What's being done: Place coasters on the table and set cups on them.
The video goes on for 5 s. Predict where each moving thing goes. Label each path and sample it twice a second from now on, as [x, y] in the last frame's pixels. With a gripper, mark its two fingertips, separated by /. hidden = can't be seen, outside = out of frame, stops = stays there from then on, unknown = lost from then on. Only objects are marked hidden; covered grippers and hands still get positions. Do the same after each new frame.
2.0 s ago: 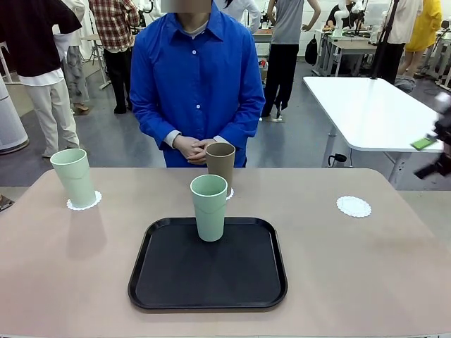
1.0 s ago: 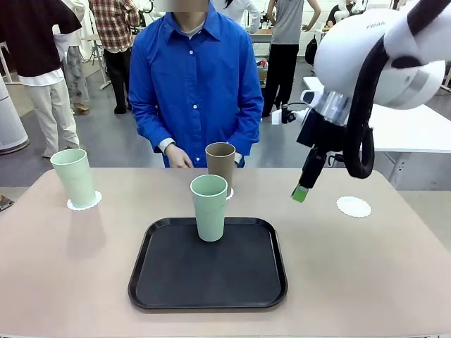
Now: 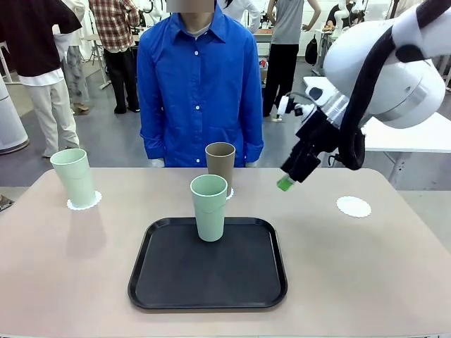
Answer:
robot's right gripper: [284, 171]/[281, 188] [259, 153]/[264, 175] [253, 184]/[262, 206] [250, 188]/[256, 210] [247, 187]/[253, 208] [238, 192]/[244, 213] [233, 193]/[239, 214] [225, 195]/[231, 216] [218, 197]/[224, 218] [212, 198]/[218, 219] [210, 199]/[216, 219]

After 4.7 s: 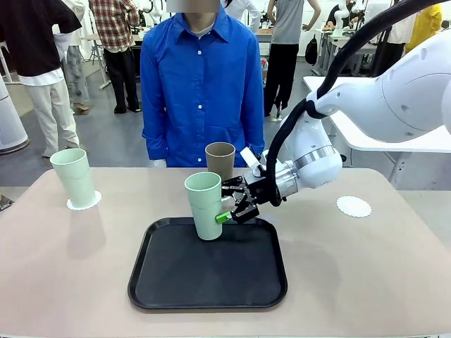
light green cup: [205, 205] [205, 205] [205, 206] [206, 200] [217, 169] [228, 138] [254, 127] [320, 110] [410, 97] [422, 105] [412, 111]
robot's right gripper: [210, 199]/[216, 219] [207, 200]/[214, 220] [203, 201]/[211, 220] [200, 207]/[204, 215] [200, 195]/[207, 210] [231, 135]/[228, 149] [244, 134]/[240, 148] [323, 96]/[322, 107] [413, 102]/[412, 109] [420, 106]/[417, 113] [410, 109]/[409, 117]

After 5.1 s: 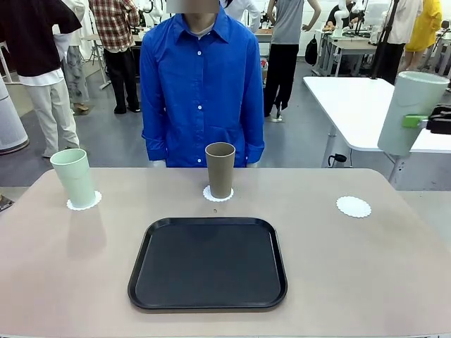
light green cup: [410, 112] [393, 141] [400, 144] [385, 160] [374, 173] [370, 178] [367, 176] [367, 177] [366, 179] [364, 182] [364, 183]
robot's right gripper: [400, 115]/[401, 123] [388, 140]/[392, 149] [394, 143]/[396, 151] [377, 156]/[385, 169] [366, 170]/[377, 186] [360, 175]/[370, 190] [359, 172]/[367, 186] [359, 173]/[368, 187] [359, 175]/[367, 190] [356, 178]/[364, 192] [357, 178]/[366, 193]

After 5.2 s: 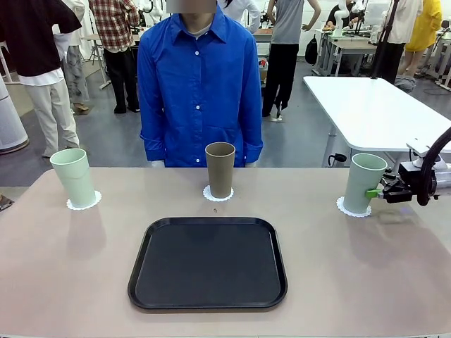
robot's right gripper: [357, 178]/[366, 193] [360, 178]/[369, 193] [363, 180]/[373, 195] [368, 182]/[381, 197] [386, 179]/[397, 193] [416, 165]/[416, 174] [409, 162]/[399, 171] [399, 161]/[387, 169] [401, 161]/[389, 169] [403, 163]/[390, 170] outside/[435, 214]

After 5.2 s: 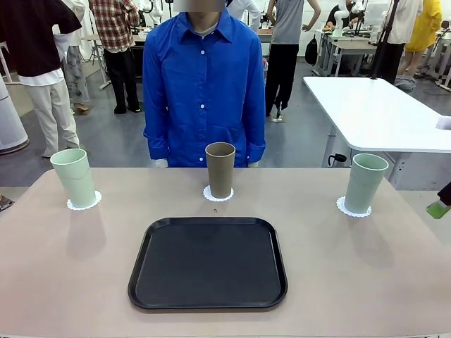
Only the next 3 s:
robot's right gripper: outside/[433, 212] outside outside outside outside outside outside

